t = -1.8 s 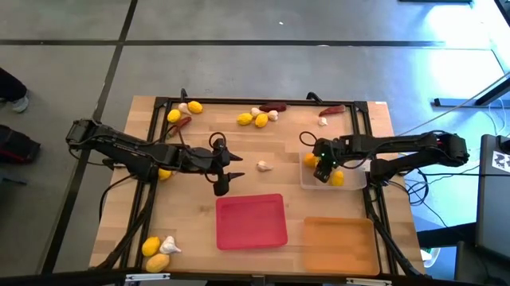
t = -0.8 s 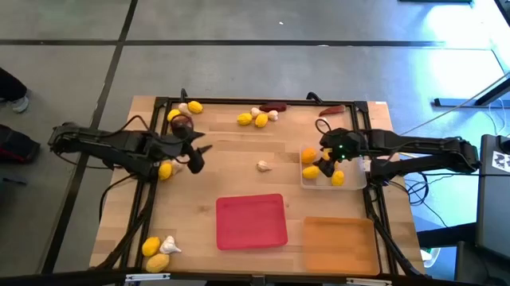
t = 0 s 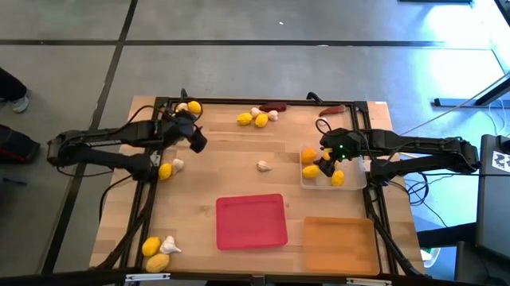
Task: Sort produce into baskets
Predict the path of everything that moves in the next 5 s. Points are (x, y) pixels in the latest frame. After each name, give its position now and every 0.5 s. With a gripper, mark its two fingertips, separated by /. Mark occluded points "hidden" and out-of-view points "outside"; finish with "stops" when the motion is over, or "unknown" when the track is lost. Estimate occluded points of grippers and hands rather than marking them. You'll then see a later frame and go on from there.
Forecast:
yellow lemon: (194, 107) (194, 107) (194, 107) hidden (194, 107) (195, 110) (197, 114) (201, 121) stops
robot's left gripper: (192, 118)/(202, 127) (191, 117)/(202, 126) (190, 113)/(201, 121) (191, 109)/(202, 116) (188, 100)/(200, 105) (190, 103)/(202, 107) (198, 108)/(209, 113) (204, 110)/(215, 117) (199, 112)/(206, 123) (196, 112)/(207, 118) (198, 119)/(206, 126)

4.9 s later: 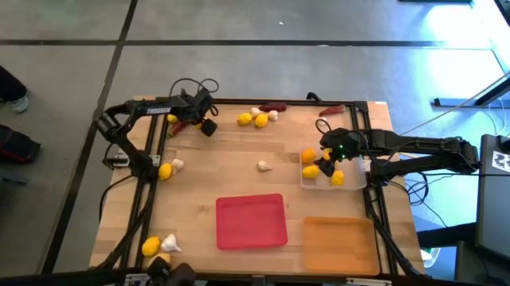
yellow lemon: (201, 121) (201, 120) (208, 116) (229, 125) (244, 139) (252, 148) (255, 151) (256, 153) (257, 153) (257, 152) (269, 148)
robot's left gripper: (197, 118)/(206, 125) (199, 119)/(205, 125) (208, 113)/(214, 119) (230, 123)/(235, 132) (245, 136)/(247, 146) (254, 146)/(255, 157) (258, 148)/(259, 160) (258, 149)/(259, 161) (259, 149)/(260, 161) (259, 149)/(260, 161) (251, 145)/(252, 161)
robot's right gripper: (314, 162)/(321, 150) (315, 163)/(321, 150) (314, 163)/(321, 150) (307, 159)/(313, 146) (289, 158)/(291, 143) (275, 159)/(273, 143) (268, 156)/(265, 139) (265, 158)/(262, 140) (256, 157)/(254, 144) stops

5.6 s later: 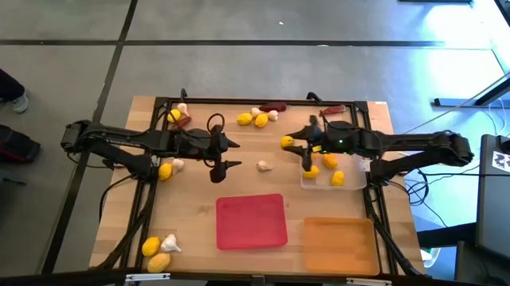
yellow lemon: (288, 142) hidden hidden hidden hidden hidden (341, 160) stops
robot's left gripper: (240, 147)/(241, 162) (240, 147)/(241, 162) (240, 147)/(241, 162) (241, 146)/(243, 161) (242, 146)/(243, 161) (242, 146)/(243, 161) (242, 146)/(243, 161) (240, 143)/(242, 159) (227, 128)/(233, 142) (232, 122)/(239, 134) (239, 115)/(246, 126)
robot's right gripper: (285, 146)/(287, 138) (314, 148)/(318, 141) (323, 154)/(328, 149) (326, 158)/(331, 153) (326, 161)/(331, 155) (324, 162)/(329, 157) (322, 164)/(330, 154) (315, 151)/(324, 141) (293, 154)/(299, 142) (290, 158)/(296, 145) (290, 159)/(295, 146)

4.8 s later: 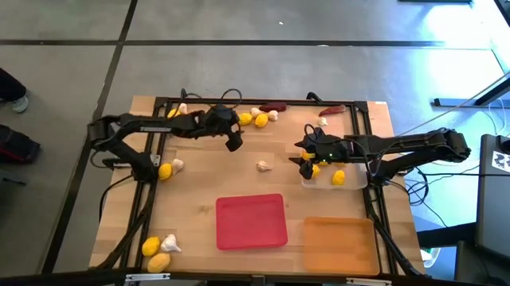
yellow lemon: (245, 119) (245, 118) (245, 118) (244, 118) (242, 118) (242, 118) (241, 118) (241, 118) (249, 122) (259, 145) (259, 149)
robot's left gripper: (238, 119)/(244, 131) (244, 111)/(250, 122) (247, 109)/(252, 119) (245, 113)/(250, 124) (241, 116)/(247, 125) (242, 117)/(246, 125) (242, 116)/(246, 124) (243, 116)/(247, 124) (251, 121)/(254, 130) (264, 140)/(263, 152) (264, 142)/(264, 154)
robot's right gripper: (290, 158)/(295, 146) (290, 159)/(295, 146) (290, 159)/(295, 146) (290, 160)/(295, 147) (290, 159)/(295, 146) (290, 159)/(295, 146) (290, 160)/(295, 147) (290, 160)/(295, 146) (289, 159)/(294, 146) (276, 157)/(281, 145) (263, 156)/(267, 146)

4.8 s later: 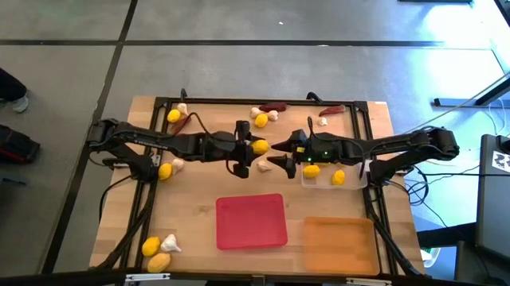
yellow lemon: (259, 147) (259, 151) (260, 152) (260, 152) (275, 154) (293, 157) (310, 160) (324, 168) (326, 172) (325, 175) (325, 177)
robot's left gripper: (264, 140)/(264, 152) (265, 146)/(264, 158) (266, 148)/(266, 160) (266, 147)/(266, 160) (262, 144)/(262, 161) (248, 145)/(249, 162) (245, 148)/(246, 164) (245, 148)/(247, 164) (247, 154)/(250, 169) (247, 160)/(249, 175) (247, 158)/(249, 174)
robot's right gripper: (267, 158)/(271, 147) (261, 155)/(265, 144) (256, 157)/(260, 145) (257, 154)/(259, 147) (260, 153)/(261, 146) (279, 154)/(281, 146) (306, 164)/(310, 157) (322, 173)/(327, 167) (326, 172)/(332, 166) stops

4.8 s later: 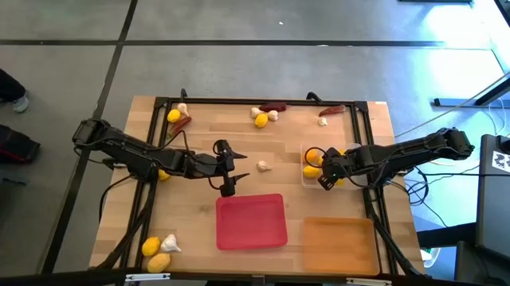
robot's left gripper: (247, 158)/(249, 174) (247, 158)/(249, 174) (247, 156)/(249, 172) (220, 130)/(229, 143) (207, 113)/(217, 123) (187, 111)/(199, 117) (176, 109)/(187, 117) (173, 106)/(183, 115) (171, 109)/(180, 118) (171, 113)/(179, 122) (172, 114)/(177, 120)
robot's right gripper: (325, 175)/(331, 169) (328, 173)/(335, 167) (322, 168)/(333, 157) (304, 157)/(314, 144) (299, 158)/(309, 145) stops

